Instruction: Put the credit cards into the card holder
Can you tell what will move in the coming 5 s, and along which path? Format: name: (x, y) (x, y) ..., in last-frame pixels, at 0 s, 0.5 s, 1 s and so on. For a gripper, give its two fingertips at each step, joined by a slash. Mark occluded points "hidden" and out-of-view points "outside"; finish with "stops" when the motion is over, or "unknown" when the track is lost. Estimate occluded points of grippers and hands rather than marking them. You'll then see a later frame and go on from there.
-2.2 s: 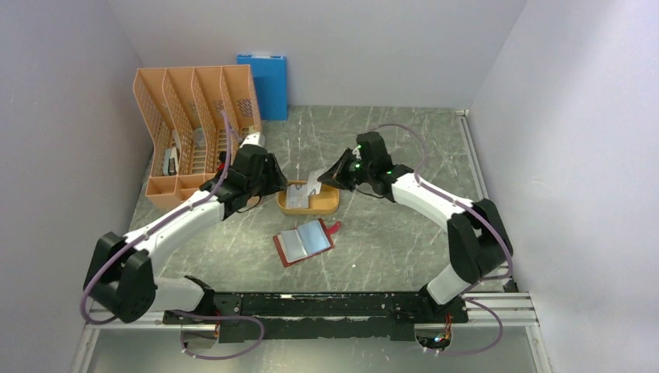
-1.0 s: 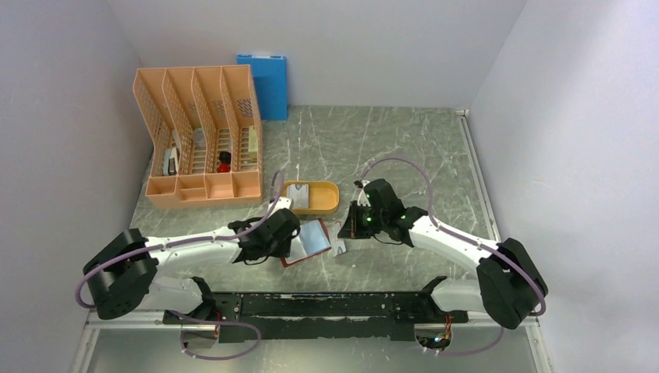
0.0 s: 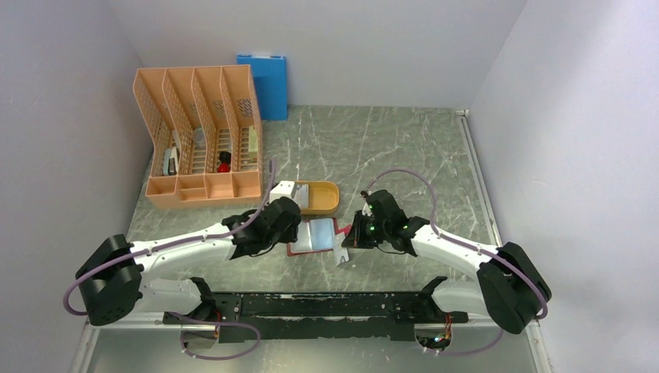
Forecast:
silver credit card: (341, 249) (337, 249) (333, 248) (328, 248) (324, 249) (321, 251) (323, 251) (324, 252) stops
robot's left gripper: (287, 228)/(297, 229) (304, 231)/(315, 233) (306, 234)/(319, 236) (306, 234)/(320, 236) (302, 229)/(317, 229) (303, 224)/(319, 223) (310, 222)/(312, 222) (309, 228)/(310, 228) (307, 225)/(315, 225) (308, 223)/(311, 223) (297, 224)/(297, 224)
robot's right gripper: (343, 244)/(344, 244) (341, 244)/(341, 244) (335, 242)/(335, 242) (330, 243)/(330, 243) stops

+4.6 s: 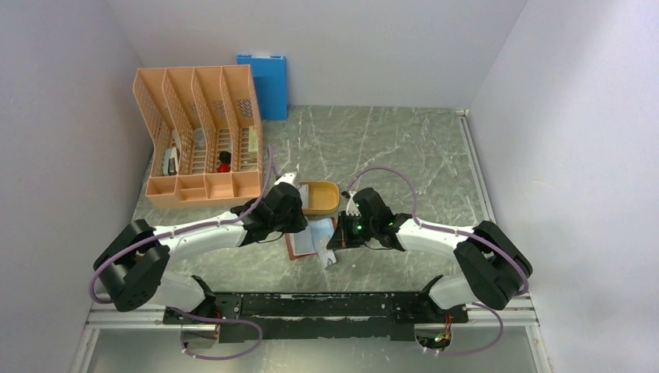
silver credit card: (326, 252) (328, 253) (326, 244) (328, 238) (334, 244) (338, 244) (337, 243) (320, 238) (313, 235) stops
robot's left gripper: (306, 223)/(306, 222) (296, 225)/(296, 225) (291, 220)/(292, 220) (282, 212)/(291, 212) (287, 231)/(293, 232) (292, 230)/(296, 231) (300, 225)/(303, 226) (275, 244)/(277, 244) stops
robot's right gripper: (328, 247)/(328, 247) (330, 248)/(330, 248) (329, 239)/(329, 239) (329, 232)/(329, 232) (339, 241)/(339, 241) (335, 232)/(335, 232) (339, 239)/(339, 239) (316, 230)/(316, 230) stops

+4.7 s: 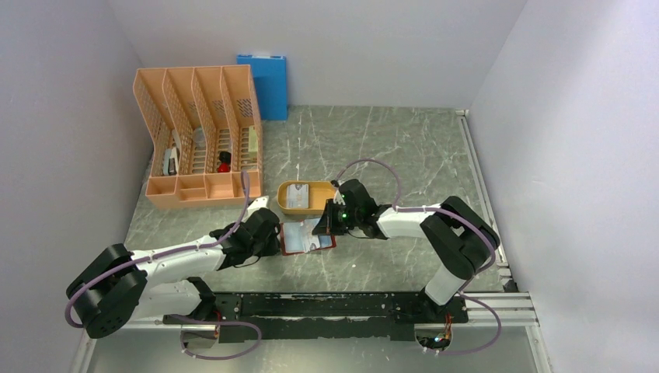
silver credit card: (311, 236) (311, 236) (311, 235) (310, 235) (307, 235) (304, 235) (303, 235) (303, 236) (304, 236) (301, 237) (298, 239)

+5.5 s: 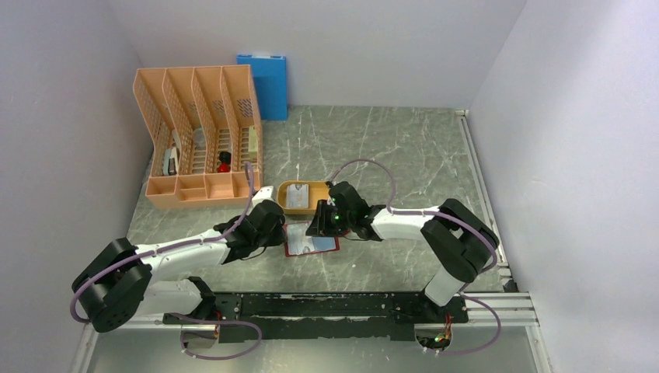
robot's right gripper: (307, 233)/(312, 234) (313, 241)/(318, 241) (311, 246)/(314, 246) (309, 246)/(310, 246) (306, 245)/(307, 245) (307, 241)/(310, 241) (306, 246)/(310, 245) (308, 246)/(311, 245) (311, 252)/(317, 251) (310, 234)/(316, 235) (310, 237)/(316, 238)

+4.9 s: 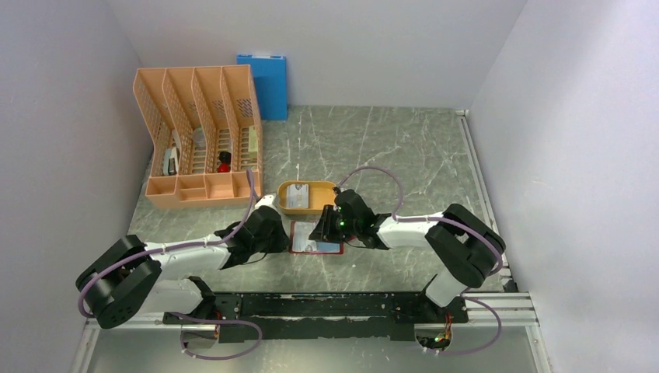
silver credit card: (305, 237) (305, 237) (305, 237) (307, 238) (311, 241) stops
robot's left gripper: (289, 242)/(290, 242) (289, 242)/(290, 242) (290, 243)/(290, 243) (291, 244)/(291, 244) (287, 244)/(287, 244) (291, 241)/(300, 240) (302, 236)/(310, 236) (303, 231)/(311, 231) (305, 230)/(314, 230) (305, 231)/(313, 231) (308, 216)/(316, 216)
robot's right gripper: (310, 237)/(315, 238) (311, 236)/(316, 237) (312, 237)/(317, 238) (312, 239)/(314, 239) (316, 240)/(317, 240) (323, 242)/(328, 242) (327, 237)/(331, 237) (332, 249)/(334, 249) (331, 259)/(333, 259) (326, 254)/(330, 254) (323, 257)/(327, 257)

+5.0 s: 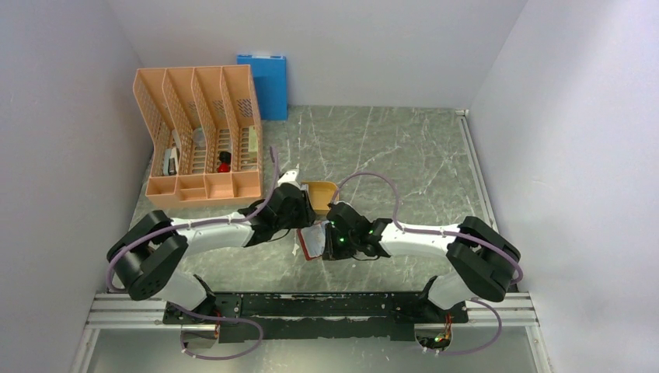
robot's left gripper: (308, 216)/(316, 216) (308, 224)/(315, 224) (311, 224)/(313, 224) (308, 226)/(309, 226) (302, 222)/(309, 221) (295, 240)/(297, 240) (297, 240)/(298, 240) (298, 240)/(299, 240) (295, 240)/(296, 240) (297, 226)/(298, 226) (281, 220)/(287, 219)
robot's right gripper: (323, 257)/(327, 257) (321, 256)/(324, 256) (320, 254)/(324, 254) (318, 254)/(324, 254) (322, 243)/(329, 242) (322, 233)/(325, 233) (327, 234)/(328, 234) (326, 238)/(327, 238) (327, 237)/(329, 237) (355, 228)/(364, 230) (345, 236)/(352, 237)

